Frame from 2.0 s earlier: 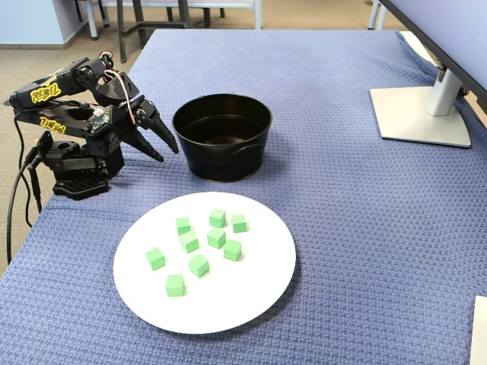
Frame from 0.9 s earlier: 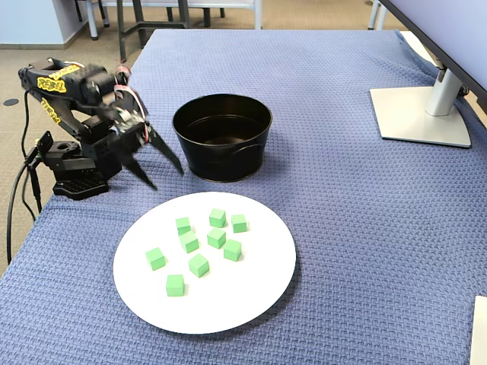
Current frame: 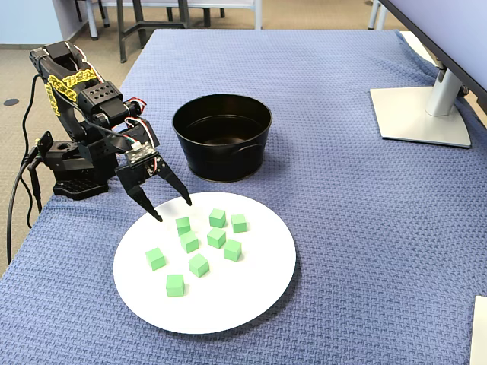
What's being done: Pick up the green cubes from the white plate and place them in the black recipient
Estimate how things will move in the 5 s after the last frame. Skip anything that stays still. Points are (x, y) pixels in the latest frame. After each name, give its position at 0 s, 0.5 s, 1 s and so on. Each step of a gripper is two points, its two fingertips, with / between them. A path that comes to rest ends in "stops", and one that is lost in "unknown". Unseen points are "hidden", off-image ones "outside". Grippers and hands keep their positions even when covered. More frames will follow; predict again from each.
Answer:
green cube: (183, 226) (183, 226) (183, 226) (182, 218) (176, 178) (170, 139) (185, 111) (213, 106) hidden hidden hidden
gripper: (166, 224)/(183, 214) (165, 228)/(181, 222) (171, 233)/(186, 228) (174, 233)/(187, 230) (175, 232)/(178, 232) (167, 186)/(170, 185) (183, 110)/(184, 108) (212, 107)/(218, 102) (202, 119)/(211, 112) (171, 196)/(171, 196) (145, 229)/(145, 229)

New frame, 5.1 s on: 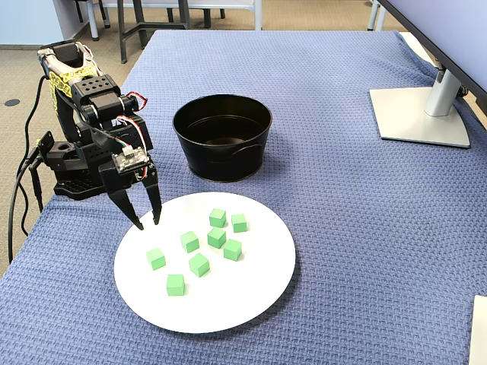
green cube: (155, 259) (155, 259) (155, 259) (155, 259) (155, 259) (149, 262) (149, 264) (164, 189) (190, 131) (210, 116) hidden
gripper: (145, 230)/(145, 230) (146, 246)/(157, 241) (149, 252)/(165, 244) (140, 262)/(157, 255) (141, 269)/(156, 262) (142, 271)/(149, 268) (145, 271)/(148, 270) (159, 199)/(161, 198) (194, 121)/(196, 119) (209, 120)/(220, 111) (203, 122)/(214, 112)

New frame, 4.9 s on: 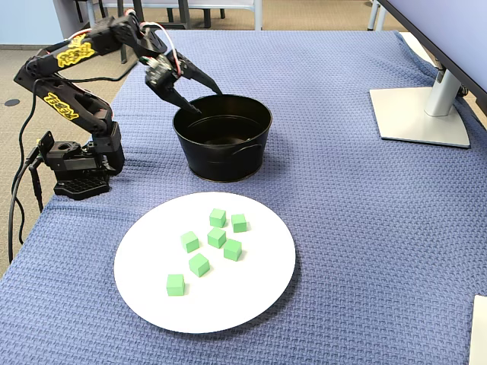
green cube: (189, 242) (189, 242) (189, 242) (189, 242) (189, 242) (189, 242) (187, 233) (180, 194) (191, 136) (212, 109) hidden
gripper: (205, 114)/(217, 104) (188, 188)/(198, 184) (181, 223)/(186, 226) (180, 232)/(185, 237) (183, 237)/(188, 243) (184, 241)/(188, 246) (185, 242)/(187, 244) (183, 219)/(184, 220) (185, 125)/(186, 125) (217, 110)/(219, 109) (219, 105)/(234, 95)

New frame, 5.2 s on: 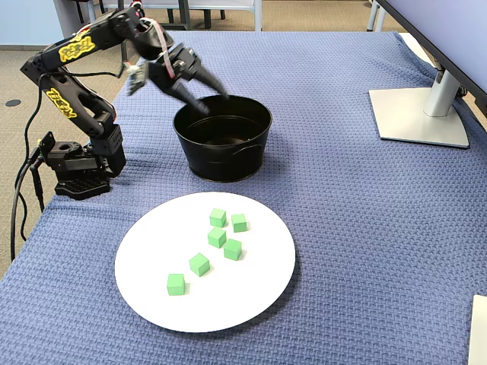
gripper: (211, 113)/(223, 105) (196, 194)/(208, 195) (204, 216)/(216, 220) (210, 213)/(224, 215) (213, 214)/(228, 214) (211, 216)/(225, 217) (212, 217)/(225, 218) (211, 211)/(224, 211) (209, 212)/(222, 213) (204, 221)/(216, 222) (204, 222)/(208, 222)

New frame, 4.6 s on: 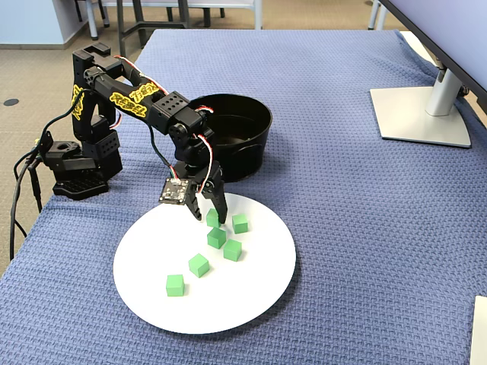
green cube: (214, 218) (207, 217) (198, 198) (179, 109) (202, 125) (221, 138) stops
gripper: (203, 222)/(214, 223) (204, 222)/(207, 222) (198, 205)/(201, 205) (180, 113)/(181, 112) (216, 109)/(218, 108) (209, 114)/(225, 102) (185, 197)/(196, 196) (183, 233)/(191, 239) (199, 241)/(210, 245) (203, 236)/(215, 240) (205, 240)/(217, 244)

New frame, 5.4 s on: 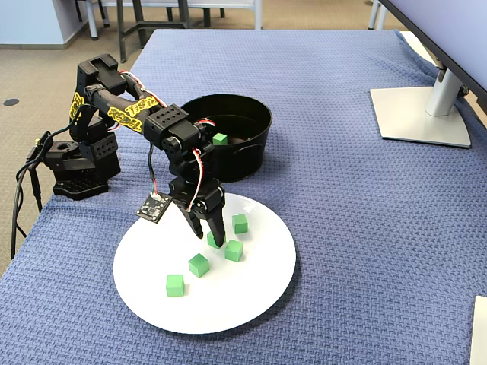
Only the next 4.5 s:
green cube: (217, 238) (215, 238) (215, 236) (216, 235) (218, 233) (218, 233) (216, 231) (207, 219) (197, 208) (189, 198)
gripper: (205, 241)/(213, 244) (206, 242)/(212, 244) (206, 241)/(207, 241) (207, 242)/(219, 247) (214, 235)/(234, 237) (213, 235)/(229, 234) (213, 237)/(223, 237) (212, 240)/(218, 240) (212, 241)/(215, 241) (181, 186)/(183, 186)

